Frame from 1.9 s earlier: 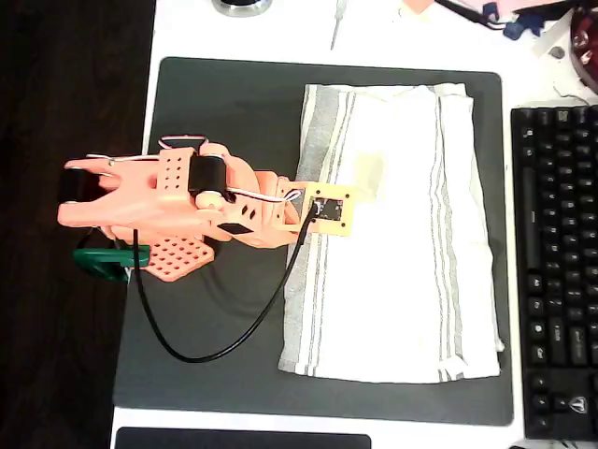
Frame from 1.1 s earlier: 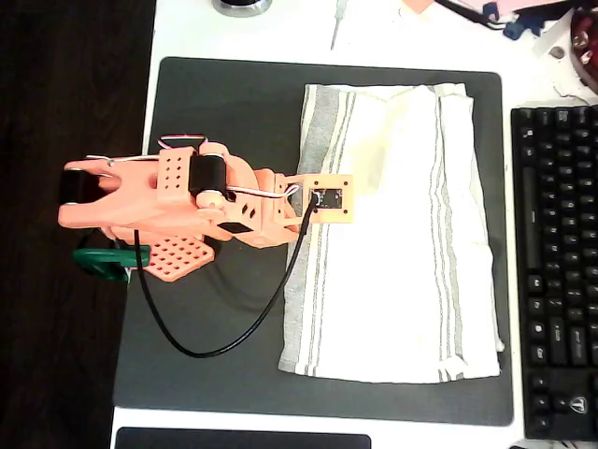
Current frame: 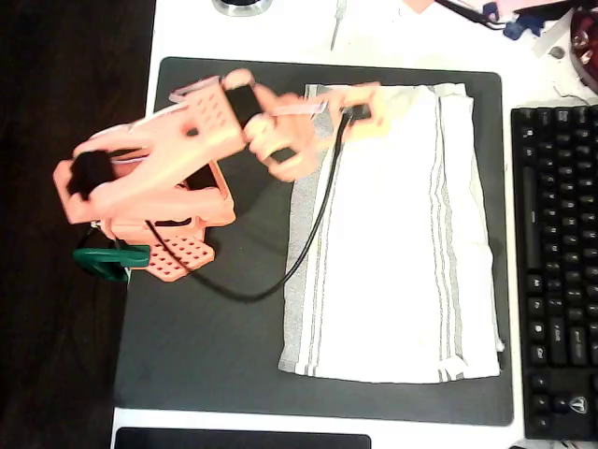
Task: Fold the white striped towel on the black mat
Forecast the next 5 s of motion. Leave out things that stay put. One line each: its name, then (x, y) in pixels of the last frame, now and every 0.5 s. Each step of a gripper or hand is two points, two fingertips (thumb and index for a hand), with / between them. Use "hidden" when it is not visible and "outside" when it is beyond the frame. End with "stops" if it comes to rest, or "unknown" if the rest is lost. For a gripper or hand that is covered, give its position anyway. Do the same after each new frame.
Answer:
white striped towel: (389, 235) (389, 235) (389, 235) (389, 235) (389, 235) (389, 232) (388, 201) (389, 217) (387, 252) (385, 284) (385, 284)
orange robot gripper: (329, 152)/(325, 143) (362, 91)/(361, 71) (378, 91)/(378, 60) (392, 106)/(393, 75) (390, 107)/(392, 83) (389, 98)/(390, 88) (389, 62)/(390, 56) (423, 107)/(425, 101) (393, 229)/(398, 221) (365, 340)/(372, 330) (351, 303)/(360, 285)
human hand: outside outside outside outside outside (65, 418)/(80, 379) (45, 409)/(64, 363) outside outside outside outside

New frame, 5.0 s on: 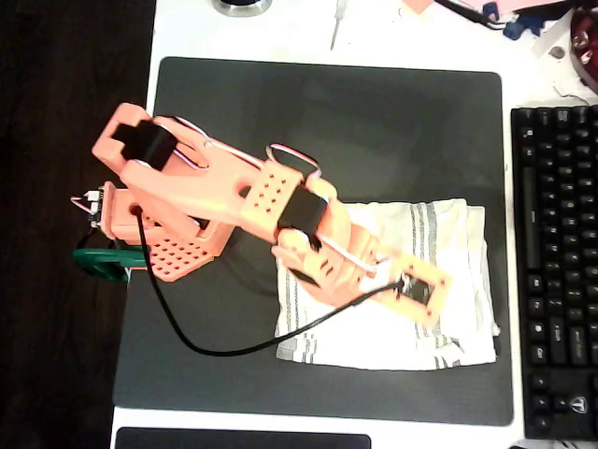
white striped towel: (385, 284) (385, 284) (385, 284) (385, 284) (385, 284) (382, 284) (369, 282) (345, 282) (360, 285) (380, 287) (389, 289)
orange robot gripper: (355, 305)/(364, 286) (291, 276)/(304, 262) (264, 269)/(287, 263) (260, 274)/(289, 273) (263, 279)/(293, 277) (268, 280)/(292, 278) (265, 272)/(276, 270) (262, 262)/(269, 260) (316, 268)/(324, 266) (376, 279)/(383, 276) (421, 287)/(427, 282)

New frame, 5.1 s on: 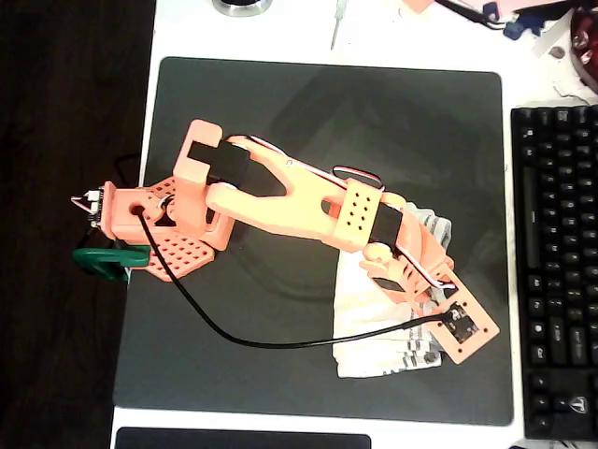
orange robot gripper: (430, 289)/(435, 283) (428, 266)/(433, 259) (426, 243)/(432, 234) (425, 249)/(431, 240) (425, 273)/(431, 265) (425, 298)/(431, 290) (404, 282)/(409, 274) (352, 239)/(355, 231) (320, 219)/(320, 213) (310, 220)/(310, 215) (306, 221)/(306, 215)

